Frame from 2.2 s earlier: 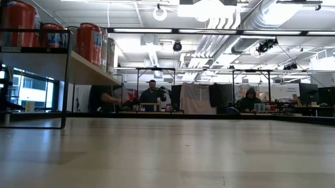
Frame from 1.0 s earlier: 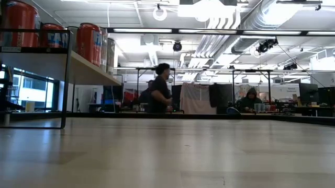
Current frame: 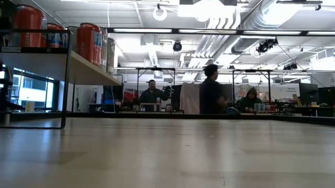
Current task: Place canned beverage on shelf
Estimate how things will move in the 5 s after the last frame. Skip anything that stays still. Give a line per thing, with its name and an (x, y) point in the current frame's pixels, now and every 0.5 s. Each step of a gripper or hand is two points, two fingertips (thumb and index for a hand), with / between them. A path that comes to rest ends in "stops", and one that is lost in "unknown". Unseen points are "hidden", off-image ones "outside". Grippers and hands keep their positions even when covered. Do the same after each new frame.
orange Fanta can: (28, 31) (28, 31) (29, 31) (30, 31) (31, 31) (31, 31) (19, 23) (8, 16) (6, 15) (8, 17) (9, 18)
black robot hand: (10, 22)/(18, 11) (11, 22)/(18, 11) (12, 22)/(20, 9) (13, 24)/(26, 8) (12, 26)/(33, 12) (12, 28)/(35, 13) (5, 26)/(31, 17) (0, 23)/(28, 19) (0, 22)/(28, 20) (0, 23)/(30, 22) (0, 23)/(31, 22)
robot's left gripper: (18, 26)/outside (19, 15)/outside (29, 17)/outside (36, 21)/outside (43, 28)/(32, 4) (44, 31)/(33, 8) (36, 24)/outside (19, 5)/outside (22, 4)/outside (24, 7)/outside (23, 4)/outside

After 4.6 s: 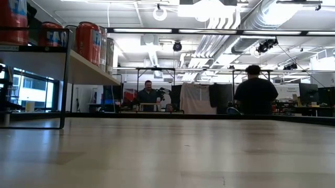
orange Fanta can: (8, 17) (9, 18) (16, 20) (10, 19) (9, 20) (11, 20) (12, 20) (12, 20) (12, 20) (10, 20) (8, 19)
robot's left gripper: (24, 7)/outside (25, 6)/outside (35, 14)/outside (26, 10)/outside (28, 18)/outside (30, 19)/outside (34, 15)/outside (37, 7)/outside (34, 8)/outside (27, 1)/outside outside

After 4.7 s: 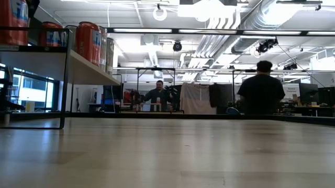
orange Fanta can: (8, 19) (8, 19) (9, 19) (9, 19) (9, 19) (9, 19) (11, 20) stops
black robot hand: (0, 24)/(30, 16) (0, 24)/(31, 15) (0, 24)/(31, 14) (0, 24)/(30, 13) (0, 24)/(28, 13) (0, 24)/(27, 13) (0, 23)/(28, 12) (0, 21)/(30, 10) stops

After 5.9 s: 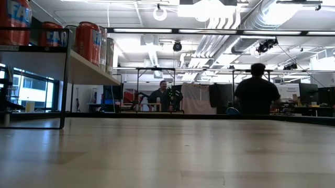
orange Fanta can: (10, 21) (12, 22) (14, 23) (16, 25) (19, 26) stops
black robot hand: (0, 18)/(25, 7) (0, 17)/(27, 7) (0, 16)/(29, 7) (0, 15)/(32, 6) (1, 14)/(35, 5) (1, 12)/(33, 4) (1, 11)/(29, 3) (1, 10)/(24, 3) (1, 9)/(21, 3) outside outside

